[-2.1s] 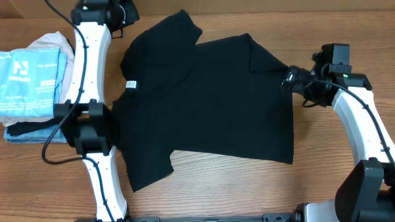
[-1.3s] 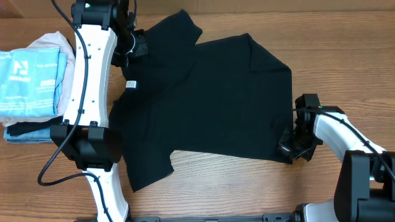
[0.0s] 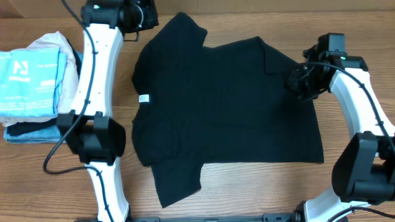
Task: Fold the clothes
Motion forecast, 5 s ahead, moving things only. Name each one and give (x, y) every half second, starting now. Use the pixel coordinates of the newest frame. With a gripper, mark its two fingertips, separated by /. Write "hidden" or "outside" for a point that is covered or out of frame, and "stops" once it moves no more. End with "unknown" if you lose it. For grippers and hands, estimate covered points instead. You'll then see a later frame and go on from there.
black t-shirt: (220, 107) (220, 107) (214, 103) (210, 101) stops
robot's left gripper: (152, 17)/(152, 17) (178, 28)/(178, 28) (168, 35)/(168, 35) (137, 12)/(160, 1) (120, 19)/(156, 7) (152, 82)/(182, 76) (150, 84)/(180, 79) stops
robot's right gripper: (284, 87)/(286, 87) (269, 85)/(294, 97) (269, 85)/(294, 97) (269, 85)/(294, 97) (269, 78)/(293, 84) (256, 58)/(269, 54) (249, 60)/(261, 57) (251, 59)/(260, 57) (252, 60)/(258, 58) (261, 47)/(262, 47) (280, 28)/(283, 27)

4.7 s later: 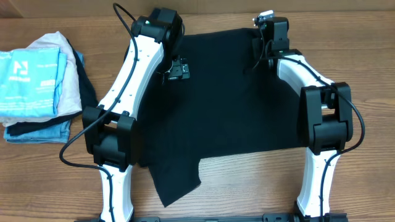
robot's left gripper: (150, 84)/(180, 79) (150, 84)/(180, 79) (150, 84)/(180, 79) (161, 81)/(190, 76) (161, 81)/(190, 76) (161, 81)/(190, 76) (161, 81)/(190, 76) (149, 98)/(180, 94) (149, 181)/(183, 172) (149, 212)/(175, 201) (151, 191)/(173, 182)
robot's right gripper: (264, 38)/(264, 38) (275, 27)/(293, 23) (328, 22)/(361, 33) (311, 122)/(332, 141) (308, 135)/(320, 148) (308, 137)/(318, 147) (307, 143)/(309, 145) (307, 142)/(309, 144) (306, 141)/(308, 143) stops

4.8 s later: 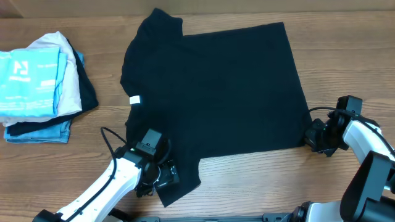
black t-shirt: (212, 98) (212, 98) (212, 98) (210, 89) (208, 81) (207, 75) (207, 75) (207, 75) (207, 75) (208, 75) (211, 78)
robot's left gripper: (151, 189)/(175, 178) (153, 191)/(170, 185) (165, 189)/(165, 189) (163, 159)/(163, 159) (151, 115)/(151, 115) (145, 95)/(145, 95) (144, 94)/(144, 94) (137, 92)/(150, 87) (161, 89)/(161, 89) (178, 105)/(178, 105) (174, 119)/(174, 119)
robot's right gripper: (304, 140)/(308, 143) (304, 140)/(308, 143) (304, 140)/(308, 143) (314, 127)/(314, 127) (312, 96)/(312, 96) (291, 84)/(291, 84) (294, 75)/(294, 75) (283, 61)/(301, 70) (302, 72)/(302, 72) (293, 87)/(293, 87) (297, 108)/(297, 108)

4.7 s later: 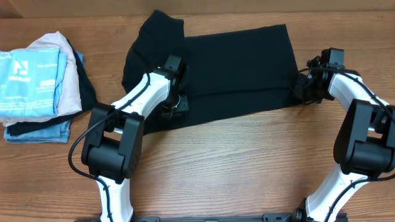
robot's left gripper: (177, 113)/(177, 113) (173, 119)/(173, 119) (169, 112)/(169, 112) (170, 94)/(172, 94) (170, 94)/(173, 94) (170, 94)/(173, 93) (172, 93)/(175, 93) (173, 102)/(176, 102) (149, 105)/(149, 105) (136, 126)/(136, 126) (126, 128)/(126, 128)
robot's right gripper: (294, 94)/(294, 94) (297, 108)/(299, 109) (289, 80)/(300, 88) (294, 72)/(294, 72) (280, 88)/(280, 88) (277, 86)/(278, 86) (277, 82)/(280, 83) (282, 81)/(290, 83) (273, 90)/(279, 94) (272, 91)/(279, 94) (275, 92)/(282, 96)

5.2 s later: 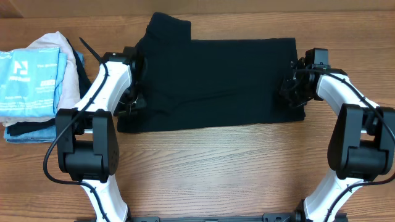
robot's left gripper: (125, 118)/(125, 118) (132, 108)/(132, 108) (133, 109)/(133, 109) (123, 85)/(123, 85) (171, 93)/(187, 98) (162, 107)/(175, 112) (162, 96)/(170, 99) (166, 91)/(166, 91) (173, 119)/(173, 119) (170, 114)/(170, 114) (166, 95)/(168, 95)
robot's right gripper: (274, 93)/(282, 97) (291, 103)/(297, 105) (299, 109)/(301, 110) stops

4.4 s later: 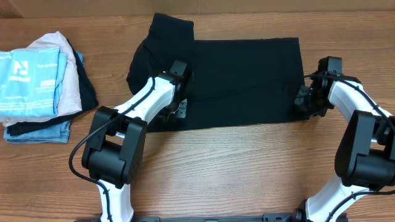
robot's left gripper: (169, 116)/(169, 116) (168, 100)/(170, 100) (157, 72)/(159, 71) (175, 95)/(183, 103) (171, 93)/(178, 101) (168, 91)/(174, 106) (168, 95)/(168, 95) (164, 73)/(167, 80) (159, 56)/(168, 62) (159, 72)/(174, 84) (170, 86)/(177, 93)

